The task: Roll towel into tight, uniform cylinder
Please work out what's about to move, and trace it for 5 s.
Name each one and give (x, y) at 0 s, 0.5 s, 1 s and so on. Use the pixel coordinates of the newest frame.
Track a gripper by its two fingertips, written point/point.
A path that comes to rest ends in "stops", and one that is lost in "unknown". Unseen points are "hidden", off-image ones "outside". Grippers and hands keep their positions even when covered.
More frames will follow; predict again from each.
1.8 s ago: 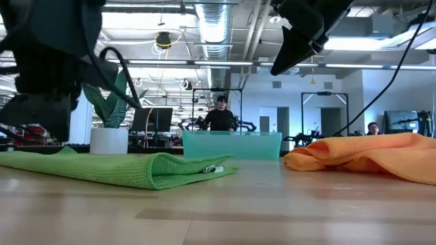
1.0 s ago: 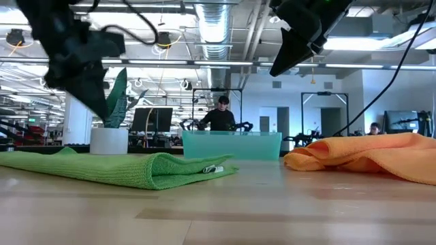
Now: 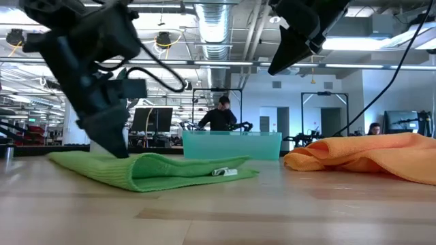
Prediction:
green towel: (151, 171) (161, 171) (166, 171) (124, 176) (93, 178) (89, 176) (89, 176) (88, 176) (89, 180) (93, 184) (93, 183)
left gripper: (121, 159)/(128, 157) (156, 131)/(161, 128) (149, 137)/(158, 132) (75, 168)/(88, 164) (77, 159)/(87, 156) (130, 135)/(136, 133) (149, 142)/(155, 140) (156, 153)/(162, 151) (171, 157)/(178, 154) (180, 146)/(185, 143) (171, 139)/(177, 136)

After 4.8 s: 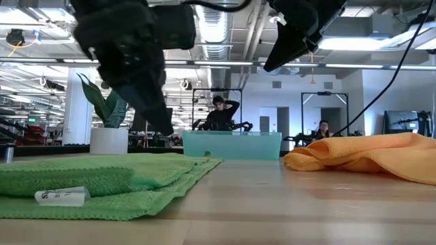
green towel: (93, 184) (94, 183) (95, 182) (95, 182) (95, 182) (101, 181) (114, 178) (127, 175) (134, 173) stops
left gripper: (167, 135)/(173, 132) (177, 145)/(183, 142) (187, 154)/(193, 152) (190, 158)/(196, 156) (189, 158)/(194, 157) (190, 159)/(195, 157) (194, 159)/(199, 158) (198, 159)/(204, 158) (187, 145)/(193, 143) (153, 109)/(160, 106) (119, 73)/(127, 68)
right gripper: (268, 72)/(264, 69) (268, 72)/(264, 68) (268, 72)/(264, 68) (269, 68)/(265, 65) (272, 64)/(268, 60) (276, 58)/(272, 54) (283, 53)/(278, 48) (289, 48)/(284, 42) (287, 46)/(282, 40) (272, 49)/(267, 43) (258, 53)/(252, 46)

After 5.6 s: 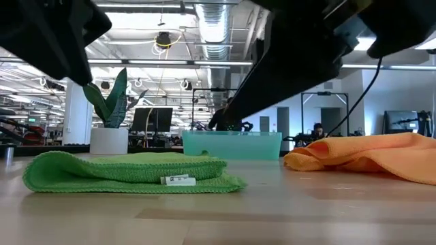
green towel: (132, 173) (132, 173) (132, 173) (136, 173) (150, 170) (161, 161) (167, 147) (163, 118) (148, 92) (153, 126) (164, 140)
left gripper: (60, 79)/(87, 84) (14, 114)/(65, 118) (15, 146)/(68, 139) (14, 191)/(60, 163) (51, 186)/(77, 166) (86, 167)/(94, 155) (88, 134)/(94, 121) (79, 77)/(85, 65) (50, 31)/(58, 22) (104, 82)/(110, 75) (137, 101)/(142, 96)
right gripper: (228, 120)/(223, 115) (227, 133)/(210, 126) (216, 171)/(199, 154) (210, 190)/(200, 163) (215, 187)/(210, 165) (216, 184)/(217, 169) (225, 173)/(225, 158) (224, 115)/(225, 101) (215, 39)/(216, 27) (209, 97)/(209, 89) (213, 125)/(211, 119)

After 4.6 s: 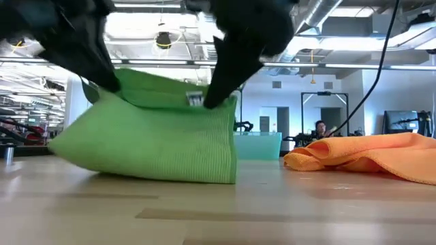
green towel: (154, 133) (167, 142) (172, 146) (178, 150) (179, 151) (183, 153) (182, 154) (181, 156) stops
left gripper: (114, 92)/(120, 86) (142, 103)/(147, 99) (128, 106)/(133, 101) (113, 108)/(118, 104) (99, 105)/(104, 101) (92, 104)/(98, 99) (104, 105)/(110, 100) (121, 107)/(126, 103) (140, 102)/(144, 98) (160, 87)/(164, 83) (173, 87)/(178, 83)
right gripper: (208, 108)/(207, 101) (214, 129)/(213, 123) (214, 130)/(212, 124) (214, 130)/(212, 124) (207, 128)/(205, 123) (205, 131)/(203, 127) (228, 123)/(224, 119) (256, 113)/(252, 109) (266, 105)/(262, 102) (250, 102)/(245, 98) (232, 104)/(228, 100)

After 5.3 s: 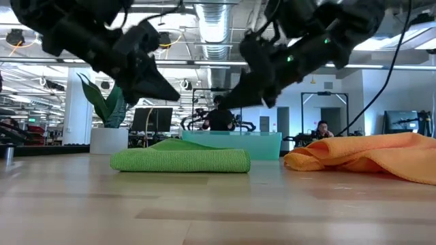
left gripper: (175, 101)/(180, 97) (173, 145)/(178, 141) (164, 149)/(170, 145) (157, 151)/(164, 148) (160, 148)/(165, 144) (153, 121)/(157, 117) (147, 37)/(152, 33) (153, 43)/(157, 38) (158, 49)/(162, 43) (161, 55)/(165, 49) (155, 64)/(160, 58)
right gripper: (221, 110)/(217, 106) (213, 142)/(209, 138) (219, 148)/(216, 145) (225, 153)/(221, 150) (225, 153)/(221, 150) (231, 133)/(228, 129) (249, 59)/(245, 54) (250, 47)/(247, 39) (250, 36)/(248, 25) (250, 29)/(249, 15) (247, 41)/(250, 23)

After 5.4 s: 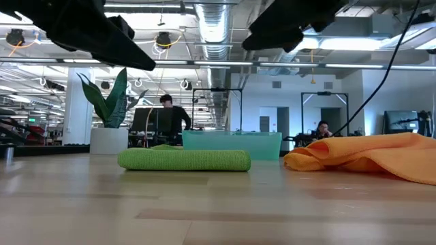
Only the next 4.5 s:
green towel: (184, 159) (184, 159) (184, 159) (184, 159) (185, 159) (190, 159) (190, 159) (191, 159) stops
left gripper: (151, 71)/(155, 65) (140, 84)/(147, 76) (130, 97)/(139, 88) (132, 122)/(141, 109) (134, 147)/(144, 131) (132, 161)/(144, 144) (132, 165)/(142, 148) (133, 169)/(140, 153) (134, 171)/(137, 157) (125, 173)/(129, 158)
right gripper: (245, 50)/(250, 29) (243, 71)/(243, 57) (240, 92)/(237, 85) (234, 129)/(230, 119) (230, 162)/(225, 150) (231, 171)/(227, 158) (233, 171)/(230, 160) (235, 172)/(234, 161) (238, 172)/(238, 162) (243, 176)/(242, 165)

